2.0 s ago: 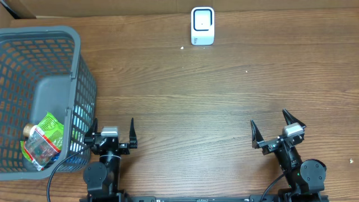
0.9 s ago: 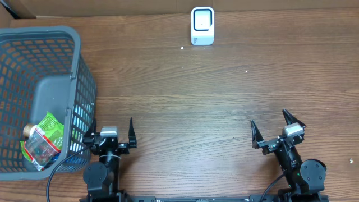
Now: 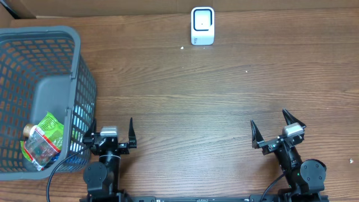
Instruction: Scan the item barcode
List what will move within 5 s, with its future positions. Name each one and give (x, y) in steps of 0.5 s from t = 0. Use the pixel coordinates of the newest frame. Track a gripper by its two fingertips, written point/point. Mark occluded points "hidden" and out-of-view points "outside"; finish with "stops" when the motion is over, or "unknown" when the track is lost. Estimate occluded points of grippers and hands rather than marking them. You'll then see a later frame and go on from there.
robot's left gripper: (97, 119)/(128, 119) (97, 119)/(128, 119) (97, 119)/(128, 119) (97, 119)/(128, 119) (98, 119)/(129, 119) (111, 116)/(141, 121) (100, 96)/(134, 103) (97, 56)/(130, 60) (56, 96)/(83, 76) (24, 148)/(38, 119) (50, 164)/(61, 137)
robot's right gripper: (252, 120)/(281, 110) (252, 120)/(281, 110) (252, 120)/(281, 110) (252, 120)/(281, 110) (253, 120)/(282, 110) (256, 120)/(286, 111) (267, 110)/(302, 100) (256, 83)/(287, 77) (246, 87)/(273, 82) (242, 90)/(269, 88) (242, 92)/(268, 90)

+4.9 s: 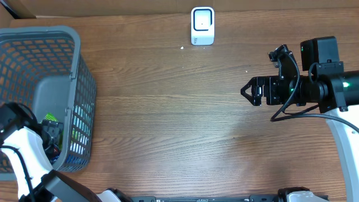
green snack bag: (43, 141) (43, 133) (39, 101) (112, 106) (169, 109) stops
small teal packet: (79, 118) (79, 118) (79, 118) (79, 118) (79, 118) (79, 118) (79, 118) (79, 118) (62, 115) (94, 65) (185, 98)
robot's left gripper: (48, 162)/(58, 134) (59, 147)/(59, 147) (41, 91)/(41, 91) (150, 97)/(150, 97) (155, 99)/(170, 96) (24, 115)/(56, 86) (35, 135)/(54, 108) (77, 121)/(89, 111) (67, 115)/(67, 115) (67, 55)/(68, 55) (199, 98)/(199, 98)

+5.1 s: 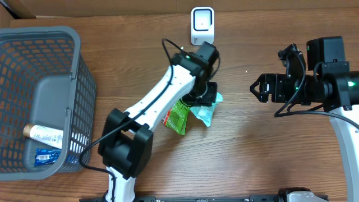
small teal packet: (206, 109) (215, 109) stops
white tube with gold cap: (56, 137) (56, 137) (56, 137) (56, 137) (53, 130) (39, 98) (42, 76) (131, 112) (130, 116) (129, 119) (128, 122)
long blue snack packet: (56, 157) (56, 157) (56, 157) (56, 157) (56, 157) (56, 158) (56, 158) (56, 158) (56, 158) (57, 158) (52, 144)
robot's left gripper: (206, 103)/(207, 103) (173, 80)/(191, 78) (15, 117)/(32, 95) (46, 145)/(60, 122) (54, 148)/(67, 127) (62, 136)/(62, 136) (60, 61)/(60, 60) (130, 112)/(131, 112) (111, 90)/(128, 87) (11, 123)/(31, 100) (59, 157)/(67, 138)

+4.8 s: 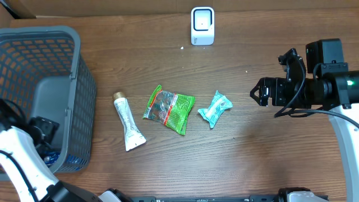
long blue snack packet: (57, 158) (43, 122) (29, 85) (110, 87) (228, 109) (242, 107) (245, 107) (245, 107) (247, 107) (244, 107) (242, 108)
robot's left gripper: (42, 151)/(52, 130) (71, 154)/(71, 153) (36, 111)/(36, 110) (149, 61)/(150, 60) (242, 105)/(243, 105) (221, 87)/(242, 91) (166, 54)/(186, 54) (158, 53)/(189, 54) (114, 41)/(148, 34) (56, 60)/(89, 44) (35, 88)/(65, 68)
robot's right gripper: (251, 94)/(278, 97) (251, 94)/(278, 97) (251, 94)/(278, 97) (286, 78)/(311, 90) (307, 75)/(327, 93) (305, 75)/(325, 93) (263, 95)/(276, 102) (250, 102)/(260, 107) (248, 108)/(251, 110) (239, 108)/(251, 115) (248, 103)/(256, 107)

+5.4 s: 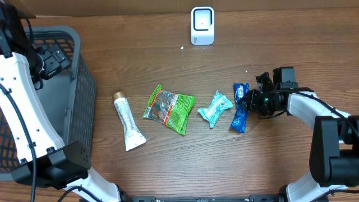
long blue snack packet: (240, 108) (239, 109) (237, 110) (249, 103) (239, 84) (233, 60) (230, 35) hidden (218, 10) (217, 14) (216, 17)
robot's right gripper: (238, 104)/(246, 107) (242, 101)/(251, 107) (242, 105)/(246, 107) (246, 105)/(246, 105) (242, 86)/(242, 86) (218, 73)/(218, 73) (229, 42)/(229, 42) outside (215, 10)/(215, 10) (217, 15)/(217, 15) (218, 15)/(218, 15)

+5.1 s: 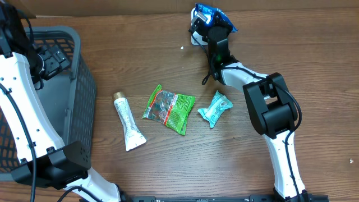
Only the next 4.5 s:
small teal packet: (215, 109) (215, 109) (215, 109) (215, 109) (215, 109) (217, 110) (229, 95) (231, 89) (228, 86) (229, 83)
long blue snack packet: (215, 17) (245, 39) (272, 63) (286, 93) (286, 94) stops
robot's right gripper: (218, 15)/(218, 15) (226, 22)/(226, 22) (287, 58)/(287, 58) (283, 75)/(301, 90) (220, 83)/(233, 92) (192, 113)/(204, 116) (230, 102)/(244, 103) (228, 89)/(242, 102) (233, 91)/(239, 94) (231, 85)/(249, 93)

